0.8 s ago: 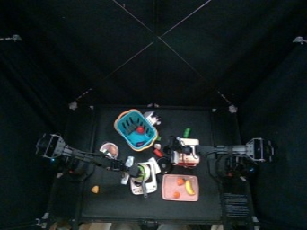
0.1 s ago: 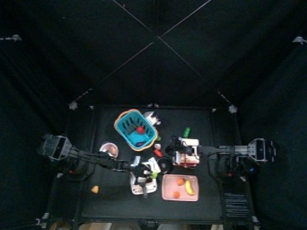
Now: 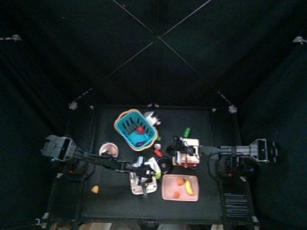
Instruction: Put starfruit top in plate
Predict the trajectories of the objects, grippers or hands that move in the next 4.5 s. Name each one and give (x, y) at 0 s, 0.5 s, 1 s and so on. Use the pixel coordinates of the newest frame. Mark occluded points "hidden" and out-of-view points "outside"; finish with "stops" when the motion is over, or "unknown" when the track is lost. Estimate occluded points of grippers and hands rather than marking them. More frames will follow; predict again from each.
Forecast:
green starfruit: (157, 175) (167, 182) (168, 183) (168, 181) (167, 181) (168, 182) (169, 183) (170, 184) (171, 185) (171, 187)
robot's left gripper: (152, 175) (162, 184) (165, 185) (165, 185) (165, 185) (165, 186) stops
robot's right gripper: (166, 152) (168, 152) (168, 152) (168, 152) (168, 152) (168, 152) (170, 165) (171, 174) (170, 178) (172, 182)

